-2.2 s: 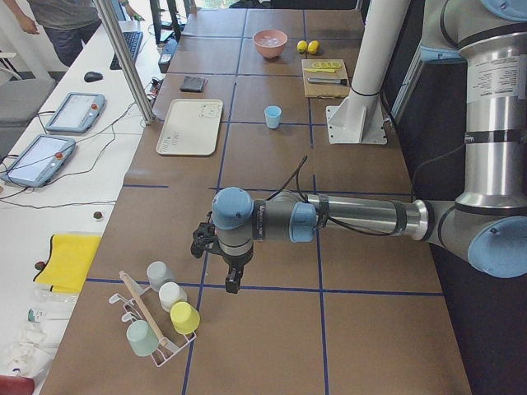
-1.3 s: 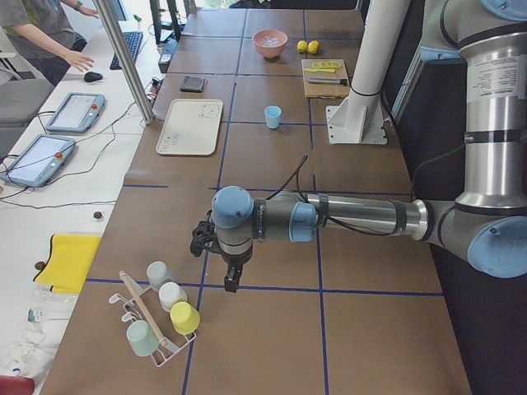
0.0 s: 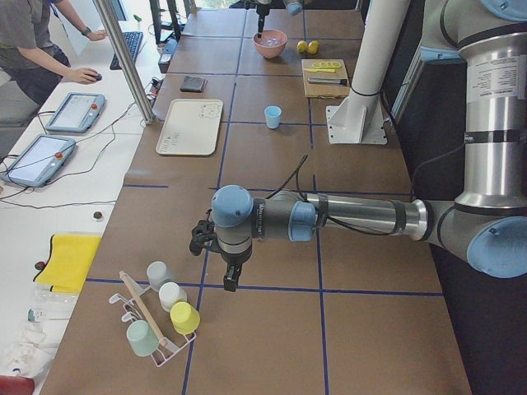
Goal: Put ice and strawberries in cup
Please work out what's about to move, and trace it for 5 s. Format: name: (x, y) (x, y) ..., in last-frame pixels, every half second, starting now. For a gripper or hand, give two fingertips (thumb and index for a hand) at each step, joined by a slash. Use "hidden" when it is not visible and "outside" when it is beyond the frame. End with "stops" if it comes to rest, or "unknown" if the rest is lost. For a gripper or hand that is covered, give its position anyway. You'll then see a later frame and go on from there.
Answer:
clear ice cube: (265, 41) (265, 41) (265, 41) (265, 41) (265, 40) (265, 39) (264, 40) (260, 47) (257, 55) (258, 74) (263, 99)
hand on the right: (103, 37)/(108, 34) (103, 37)/(108, 34) (103, 37)/(108, 34) (103, 37)/(108, 34) (103, 37)/(108, 34) (103, 37)/(108, 34) (103, 37)/(108, 34) (103, 37)/(108, 34) (103, 37)/(108, 34) (109, 38)/(115, 35) (120, 39)/(127, 38)
robot's right gripper: (261, 39)/(262, 32) (266, 40)/(267, 33) (267, 40)/(269, 34) (268, 41)/(269, 35) (268, 43)/(269, 37) (269, 42)/(269, 40) (266, 38)/(266, 36) (260, 37)/(260, 35) (258, 53)/(257, 52) (261, 76)/(260, 74) (265, 101)/(264, 98)

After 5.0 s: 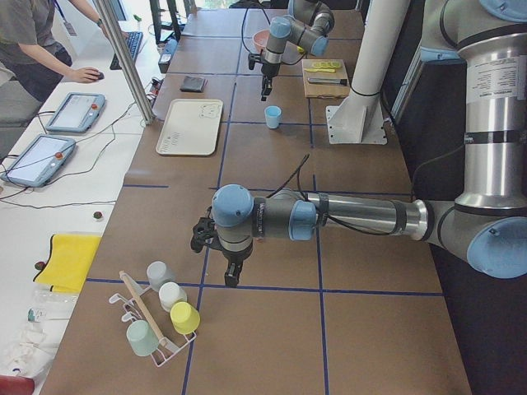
clear ice cube: (263, 100) (267, 104) (270, 107) (272, 109) hidden hidden hidden hidden hidden hidden hidden
hand on the right: (120, 39)/(128, 38) (123, 39)/(131, 38) (127, 40)/(134, 38) (128, 40)/(136, 38) (128, 40)/(136, 38) (128, 40)/(136, 38) (128, 40)/(136, 38) (128, 40)/(135, 38) (126, 40)/(134, 37) (119, 43)/(126, 44) (108, 49)/(113, 54)
robot's right gripper: (266, 102)/(265, 99) (272, 109)/(272, 105) (274, 109)/(273, 106) (274, 110)/(273, 103) (273, 107)/(271, 96) (258, 89)/(255, 79) (252, 64)/(246, 55) (259, 38)/(254, 32) (264, 34)/(261, 27) (268, 40)/(265, 33) (272, 44)/(268, 37)

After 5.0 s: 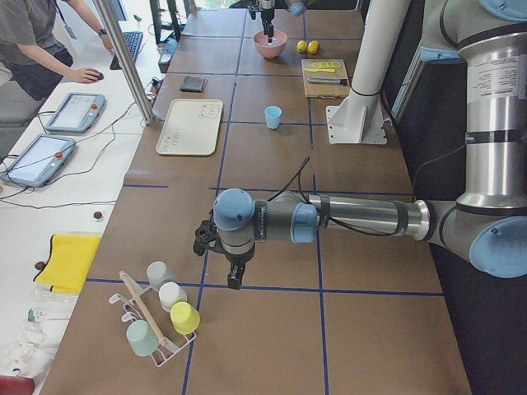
clear ice cube: (271, 44) (271, 44) (271, 44) (271, 43) (269, 41) (268, 39) (265, 46) (261, 56) (264, 72) (269, 90) (275, 108)
hand on the left: (97, 71)/(99, 77) (97, 71)/(99, 77) (97, 71)/(99, 77) (97, 71)/(99, 77) (97, 71)/(99, 77) (97, 71)/(99, 77) (95, 71)/(96, 79) (91, 71)/(91, 81) (84, 72)/(83, 80) (76, 72)/(75, 79) (68, 72)/(66, 77)
hand on the right: (108, 49)/(113, 54) (108, 49)/(114, 54) (106, 48)/(111, 52) (103, 46)/(109, 50) (102, 44)/(108, 45) (100, 42)/(108, 39) (99, 41)/(108, 38) (99, 41)/(108, 38) outside outside outside
robot's right gripper: (272, 44)/(268, 37) (273, 45)/(269, 39) (274, 46)/(270, 40) (274, 47)/(270, 41) (273, 47)/(271, 44) (271, 44)/(270, 41) (264, 37)/(263, 35) (260, 53)/(260, 51) (269, 84)/(269, 81) (274, 105)/(275, 102) (278, 110)/(278, 106)

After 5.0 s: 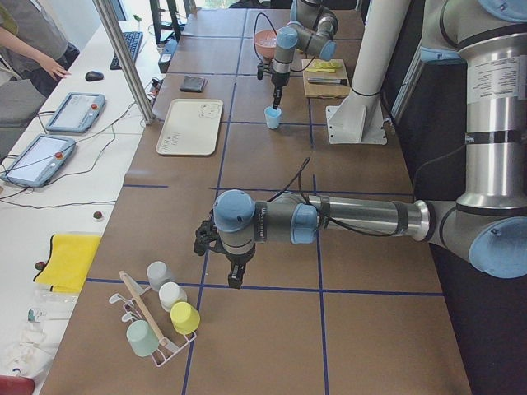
hand on the left: (68, 72)/(66, 77) outside outside outside (51, 8)/(54, 11) outside outside outside outside outside outside
hand on the right: outside outside outside (104, 24)/(110, 27) (127, 20)/(135, 22) (137, 18)/(145, 20) (137, 17)/(142, 20) outside outside outside outside
robot's right gripper: (278, 111)/(278, 106) (277, 111)/(278, 100) (271, 92)/(269, 82) (267, 65)/(263, 56) (271, 43)/(266, 35) (274, 38)/(270, 30) (272, 41)/(269, 34) (274, 42)/(271, 35) (276, 43)/(273, 37) (278, 44)/(274, 39) (277, 43)/(275, 41)

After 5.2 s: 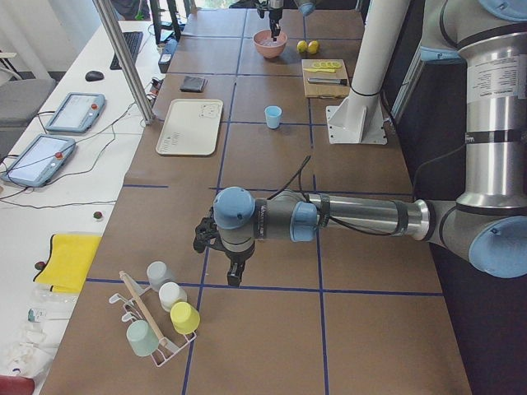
clear ice cube: (274, 41) (263, 42) (257, 49) (259, 72) (261, 95) (266, 105) (272, 110) hidden hidden hidden hidden
robot's left gripper: (238, 279)/(246, 250) (238, 278)/(246, 249) (236, 277)/(244, 248) (235, 277)/(243, 248) (235, 278)/(243, 249) (235, 277)/(243, 248) (235, 277)/(243, 248) (235, 277)/(243, 248) (233, 275)/(242, 247) (231, 272)/(241, 244) (227, 267)/(238, 239)
robot's right gripper: (276, 43)/(275, 40) (268, 40)/(267, 37) (257, 53)/(256, 50) (261, 74)/(260, 71) (263, 99)/(262, 95) (273, 111)/(272, 107) (275, 112)/(274, 107) (276, 113)/(274, 104) (266, 96)/(264, 85) (246, 57)/(243, 47) (248, 21)/(243, 13)

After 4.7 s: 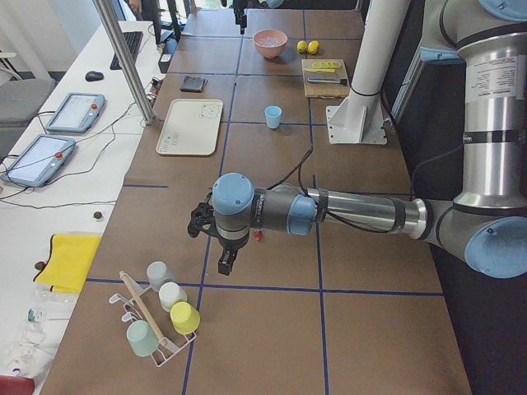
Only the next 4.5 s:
robot's left gripper: (229, 269)/(239, 241) (227, 267)/(238, 239) (226, 266)/(238, 239) (228, 253)/(238, 225) (234, 239)/(241, 215) (241, 242)/(246, 220) (248, 247)/(252, 226) (250, 245)/(255, 224) (253, 245)/(258, 224) (260, 244)/(264, 227)
robot's right gripper: (244, 38)/(240, 29) (256, 9)/(251, 2) (274, 1)/outside stops

